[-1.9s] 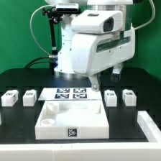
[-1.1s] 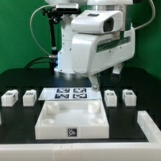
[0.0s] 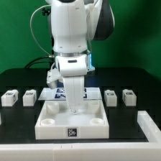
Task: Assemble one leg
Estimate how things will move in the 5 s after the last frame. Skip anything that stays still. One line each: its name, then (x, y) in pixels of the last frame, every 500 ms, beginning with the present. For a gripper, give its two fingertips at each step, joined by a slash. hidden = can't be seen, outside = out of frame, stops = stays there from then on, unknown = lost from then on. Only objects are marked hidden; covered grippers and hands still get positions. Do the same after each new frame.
white square tabletop: (72, 119) (72, 119) (75, 120) (87, 125) (110, 130) stops
gripper: (75, 109)/(73, 99) (73, 111)/(73, 104) (73, 108)/(73, 107) (80, 110)/(79, 109) (104, 116)/(104, 116) (106, 117)/(106, 116) (107, 122)/(105, 112) (107, 122)/(105, 111) (116, 91)/(121, 85) (124, 88)/(141, 83) (124, 93)/(147, 90)

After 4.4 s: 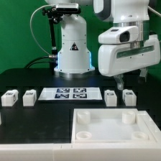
white table leg with tags: (129, 98) (129, 98) (129, 98) (129, 98) (129, 98) (130, 98) (131, 97) (129, 89) (129, 81) (130, 77) (134, 80)
gripper: (125, 88)/(140, 83) (124, 92)/(147, 89) (123, 94)/(145, 91) (123, 93)/(145, 92) (123, 94)/(145, 94) (123, 98)/(144, 98) (128, 98)/(139, 98) (128, 97)/(137, 97) (124, 73)/(134, 72) (123, 80)/(135, 78) (129, 73)/(142, 71)

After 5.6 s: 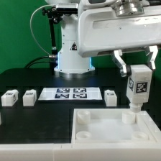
white table leg with tags: (139, 87) (145, 96) (144, 106) (142, 116) (141, 119) (139, 119) (139, 119) (139, 119) (139, 119) (141, 119) (142, 120)
gripper: (130, 73)/(145, 71) (134, 79)/(149, 77) (138, 96)/(153, 94) (134, 105)/(148, 103) (135, 107)/(149, 105) (126, 108)/(157, 104) (126, 109)/(157, 104) (121, 106)/(154, 101) (125, 111)/(158, 104) (134, 109)/(149, 106) (133, 107)/(148, 109)

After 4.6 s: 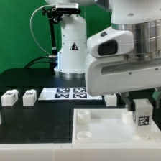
white table leg with tags: (142, 119) (143, 120) (143, 120) (143, 120) (144, 120) (145, 119) (142, 119) stops
gripper: (134, 109)/(149, 107) (134, 107)/(147, 109) (141, 105)/(148, 110) (130, 107)/(159, 112) (130, 110)/outside (138, 109)/(158, 109) (139, 109)/(152, 112) (143, 108)/(151, 113) (134, 111)/outside (128, 114)/outside (137, 113)/(153, 113)

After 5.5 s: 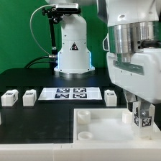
white table leg with tags: (143, 120) (142, 120) (142, 120) (142, 120) (142, 120) (142, 121) (143, 121) (143, 121) (143, 121) (143, 122) (146, 123)
gripper: (134, 111)/(142, 116) (134, 110)/(140, 116) (130, 111)/(157, 117) (128, 114)/outside (137, 113)/(151, 115) (147, 113)/(150, 118) (145, 113)/(153, 119) (134, 114)/outside (130, 114)/outside (136, 114)/(150, 116) (145, 112)/(147, 117)

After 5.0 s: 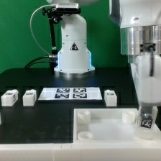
white table leg with tags: (146, 123) (142, 122) (142, 122) (142, 122) (142, 122) (145, 123) (142, 122) stops
gripper: (145, 112)/(147, 117) (144, 111)/(149, 118) (135, 111)/outside (130, 113)/outside (136, 114)/(150, 116) (143, 111)/(145, 116) (147, 110)/(147, 117) (137, 110)/(160, 119) (129, 112)/outside (128, 115)/(153, 116) (134, 114)/(147, 117)

